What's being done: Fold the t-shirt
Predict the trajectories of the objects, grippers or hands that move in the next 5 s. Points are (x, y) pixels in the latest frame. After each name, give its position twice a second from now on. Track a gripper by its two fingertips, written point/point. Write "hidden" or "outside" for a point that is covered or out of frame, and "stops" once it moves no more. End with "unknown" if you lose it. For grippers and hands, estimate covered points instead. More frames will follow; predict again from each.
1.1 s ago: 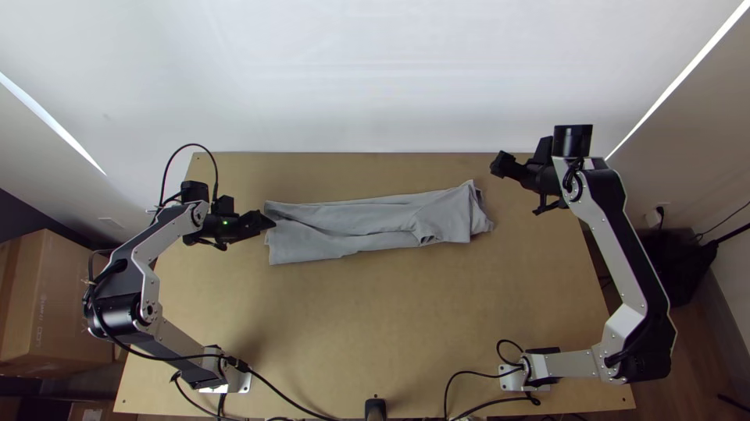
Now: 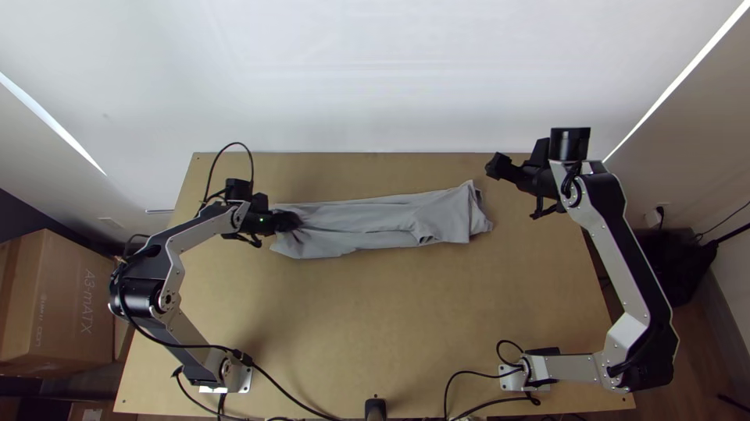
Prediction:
gray t-shirt: (381, 223) (323, 229) (318, 222) (340, 218) (352, 218) (359, 219) (364, 221) (364, 221) (364, 221) (371, 218) (408, 203)
robot's left gripper: (286, 233)/(307, 225) (221, 242)/(240, 229) (234, 213)/(256, 204) (303, 190)/(328, 184) (344, 196)/(371, 193) (382, 202)/(409, 203) (371, 176)/(398, 174) (214, 88)/(248, 76) (106, 96)/(144, 76) (163, 178)/(194, 162) (196, 220)/(223, 209)
robot's right gripper: (483, 163)/(512, 176) (482, 162)/(512, 175) (481, 167)/(511, 180) (500, 165)/(528, 180) (518, 176)/(546, 192) (526, 190)/(554, 207) (465, 204)/(492, 213) (417, 193)/(439, 200) (391, 196)/(412, 201) (372, 199)/(394, 203) (408, 185)/(428, 194)

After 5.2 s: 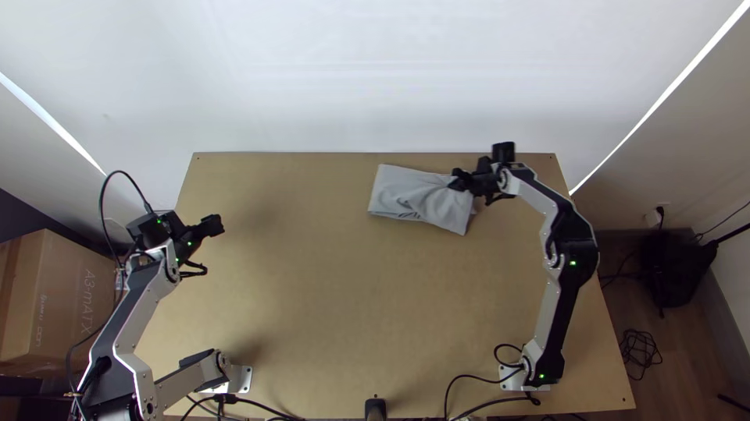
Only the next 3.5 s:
gray t-shirt: (423, 198) (490, 192) (524, 194) stops
robot's left gripper: (200, 227)/(227, 215) (210, 231)/(236, 219) (211, 232)/(237, 221) (200, 232)/(228, 221) (164, 241)/(199, 232) (172, 256)/(208, 248) (177, 263)/(211, 253) (177, 263)/(211, 253)
robot's right gripper: (440, 180)/(459, 191) (514, 179)/(531, 196) (567, 183)/(586, 203) (606, 183)/(636, 201) (624, 212)/(673, 230) (586, 249)/(629, 266) (567, 257)/(603, 274) (567, 257)/(603, 274)

